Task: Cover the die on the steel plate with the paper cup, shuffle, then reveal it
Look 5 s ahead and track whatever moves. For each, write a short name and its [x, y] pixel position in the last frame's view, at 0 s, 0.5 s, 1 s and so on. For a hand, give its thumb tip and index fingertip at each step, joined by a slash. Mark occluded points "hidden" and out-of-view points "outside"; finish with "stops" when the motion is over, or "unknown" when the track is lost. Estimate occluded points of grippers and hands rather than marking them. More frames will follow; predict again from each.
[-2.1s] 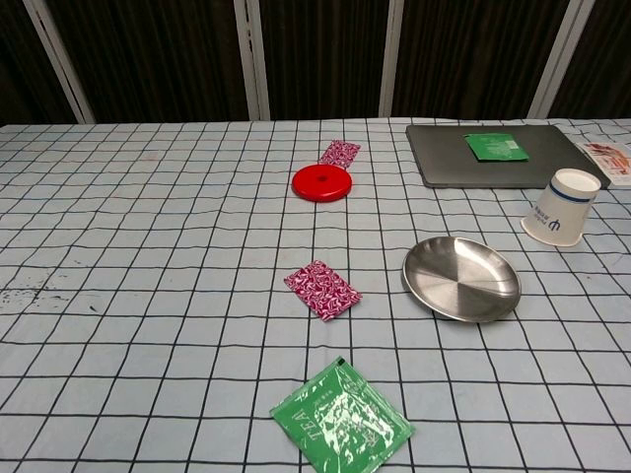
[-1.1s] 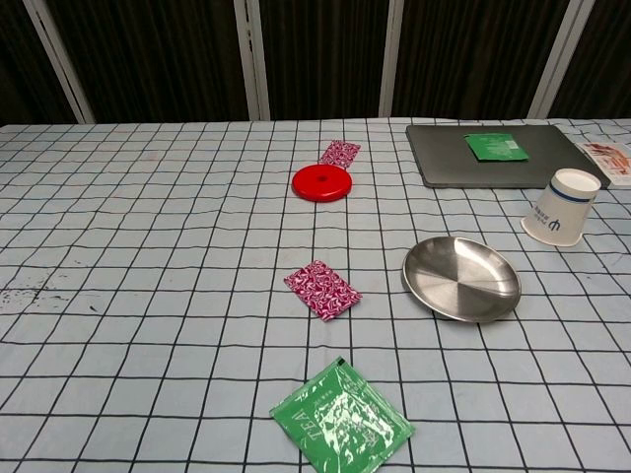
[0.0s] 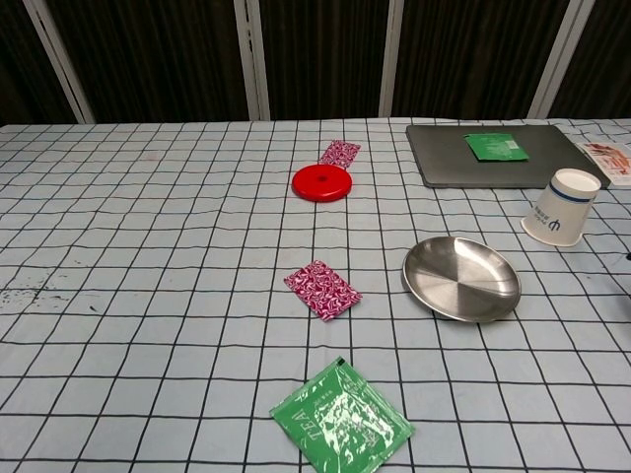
white die: hidden hidden hidden hidden hidden hidden hidden [497, 245] [454, 253] [453, 268] [460, 278]
five-fingered robot hand: outside outside outside outside outside outside outside [501, 255]/[496, 232] [457, 261]/[453, 240] [457, 274]/[450, 254] [474, 279]/[444, 231]

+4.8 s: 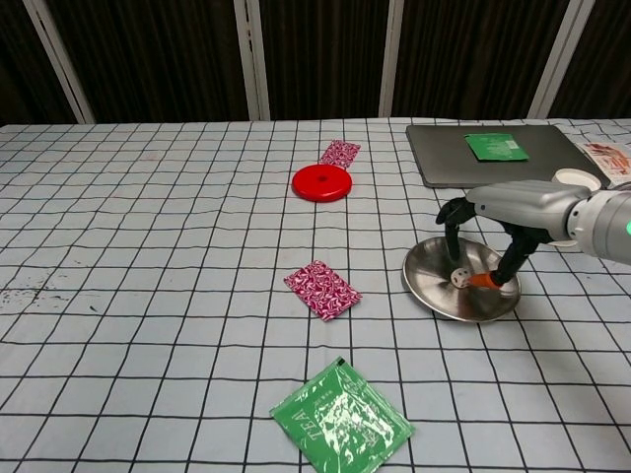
white paper cup: [561, 208] [561, 208] [561, 208] [561, 208] [561, 208] [561, 208] [565, 210] [568, 212] [569, 212] [565, 206] [520, 198]
five-fingered robot hand: [470, 281]/[455, 258] [488, 257]/[441, 175] [529, 182]/[497, 110] [578, 213]/[549, 160] [579, 203]/[555, 157] [583, 205]/[565, 168] [581, 210]/[566, 174] [586, 209]/[572, 174] [589, 206]/[576, 174] [585, 199]/[574, 167] [543, 190]/[528, 155]

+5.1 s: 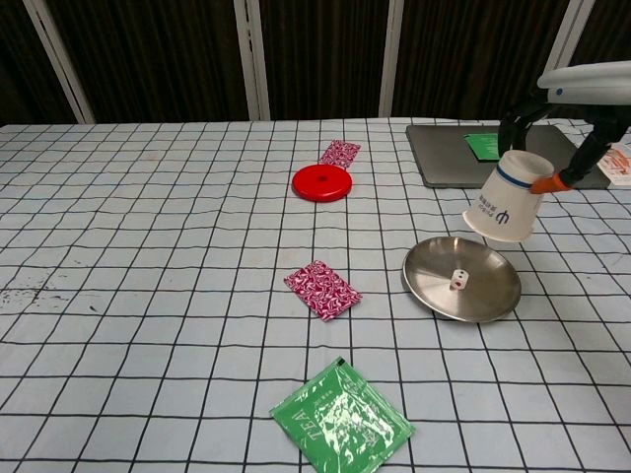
white paper cup: [509, 197] [477, 217] [472, 238] [466, 259] [459, 259] [447, 246] [451, 239] [458, 252] [443, 265] [419, 254] [440, 237]
round steel plate: [461, 279] [461, 279] [461, 279] [461, 279] [461, 277] [456, 274] [457, 274] [460, 278] [458, 290] [436, 285] [435, 280]
five-fingered robot hand: [532, 188]/[517, 153] [500, 210]/[484, 171] [495, 234]/[477, 193] [489, 256]/[469, 215] [478, 257]/[460, 216] [463, 248]/[446, 206] [466, 241]/[451, 200] [477, 256]/[458, 212] [462, 268]/[442, 223] [436, 256]/[419, 213] [457, 239]/[443, 197]

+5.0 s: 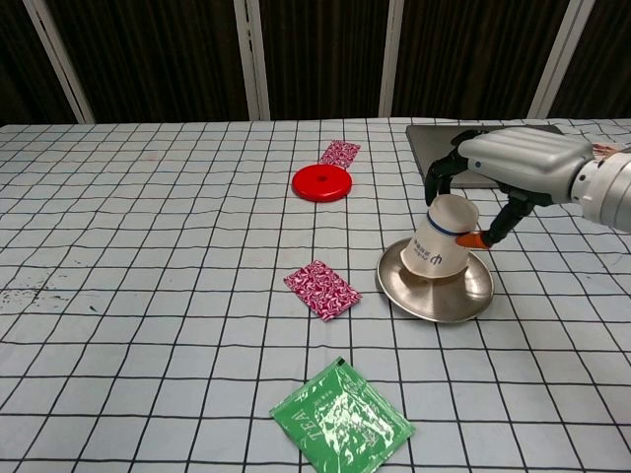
white paper cup: [440, 237] [464, 258] [462, 266] [452, 254] [469, 238] [483, 240] [467, 252] [442, 251] [446, 233] [482, 198] [538, 175]
round steel plate: [435, 280] [453, 274] [460, 275] [456, 271] [467, 259] [476, 259] [465, 266] [446, 265] [436, 261] stops
five-fingered robot hand: [457, 239]/[443, 197] [484, 261]/[465, 216] [480, 271]/[460, 224] [466, 260]/[449, 214] [483, 244]/[469, 199] [495, 248]/[481, 202] [477, 263]/[460, 215] [450, 261]/[436, 213] [454, 243]/[441, 195] [490, 208]/[479, 161] [544, 182]/[536, 140]

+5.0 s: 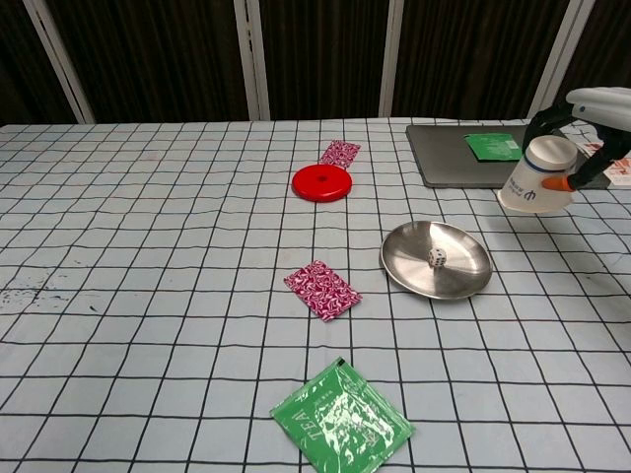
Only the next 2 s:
white paper cup: [538, 175] [548, 208] stops
five-fingered robot hand: [544, 182]/[536, 140] [558, 215]/[545, 172] [586, 229]/[537, 156] [617, 197]/[576, 100] outside

